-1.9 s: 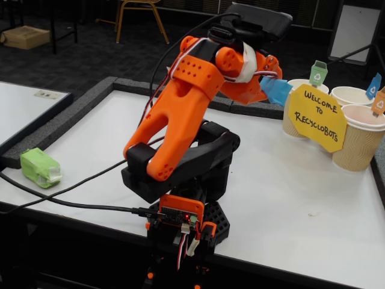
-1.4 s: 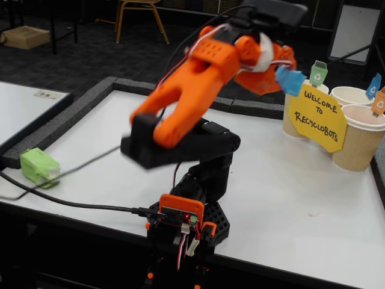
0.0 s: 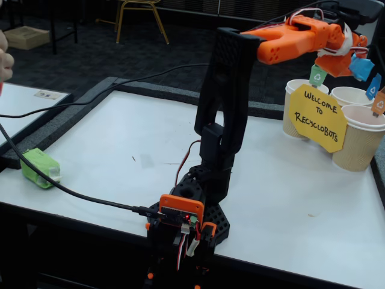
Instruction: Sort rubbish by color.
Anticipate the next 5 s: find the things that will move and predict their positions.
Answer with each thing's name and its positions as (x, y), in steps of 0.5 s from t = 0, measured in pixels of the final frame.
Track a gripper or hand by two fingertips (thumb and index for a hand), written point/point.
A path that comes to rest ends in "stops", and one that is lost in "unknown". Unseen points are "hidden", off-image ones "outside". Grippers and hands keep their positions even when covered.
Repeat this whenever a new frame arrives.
blue crumpled paper: (360, 67) (363, 69) (364, 70) (365, 69) (358, 81) hidden hidden hidden hidden hidden hidden
human hand: outside outside (14, 4)/(18, 41) (13, 9)/(16, 48) (9, 18)/(8, 58) outside outside outside outside outside outside
gripper: (355, 72)/(358, 69) (353, 84)/(356, 81) (359, 74)/(363, 70) (359, 75)/(364, 68) (358, 77)/(365, 69) (353, 82)/(361, 73) (338, 65)/(346, 56) (246, 31)/(251, 23) (198, 39)/(201, 30) (165, 56)/(166, 50) (139, 56)/(138, 49)

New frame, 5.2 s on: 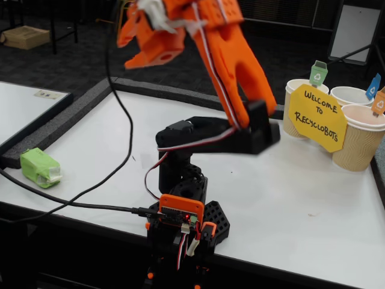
green paper carton: (41, 168) (41, 168) (41, 168) (41, 168) (41, 168) (41, 168) (41, 168) (42, 168) (43, 167) (44, 166) (56, 160)
gripper: (126, 67)/(124, 59) (96, 127)/(91, 123) (70, 147)/(69, 147) (55, 158)/(54, 141) (45, 163)/(48, 146) (26, 176)/(27, 157) (27, 161)/(32, 143) (25, 163)/(34, 144) (32, 173)/(40, 156) (47, 183)/(53, 171) (58, 172)/(59, 170)

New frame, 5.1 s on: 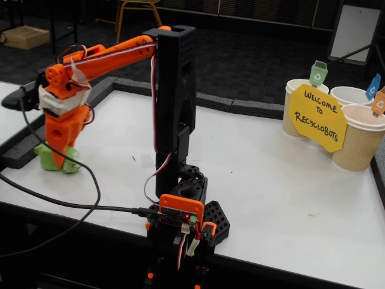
green paper carton: (58, 158) (79, 114) (114, 78) (164, 61) (223, 57) (260, 57) (274, 58) (295, 49) (304, 54) (310, 63) (314, 72)
gripper: (63, 170)/(65, 168) (79, 124)/(81, 122) (113, 92)/(115, 90) (168, 73)/(170, 70) (221, 61)/(222, 58) (259, 62)/(261, 59) (274, 63)/(276, 60) (293, 54)/(295, 52) (305, 61)/(306, 58) (305, 70)/(307, 66) (310, 75)/(315, 66)

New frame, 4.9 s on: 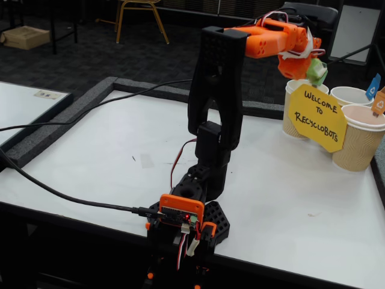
green paper carton: (313, 70) (315, 81) stops
gripper: (308, 77)/(313, 69) (310, 74)/(316, 63) (290, 61)/(292, 58) (271, 41)/(271, 41) (236, 53)/(236, 53) (174, 70)/(174, 70) (134, 88)/(134, 88) (139, 87)/(139, 87) (223, 100)/(223, 100) (228, 112)/(228, 112) (230, 140)/(230, 140)

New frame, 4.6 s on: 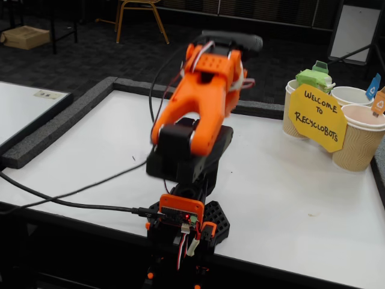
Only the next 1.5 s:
gripper: (228, 118)/(228, 117) (229, 146)/(229, 146) (224, 154)/(224, 154) (224, 154)/(224, 154)

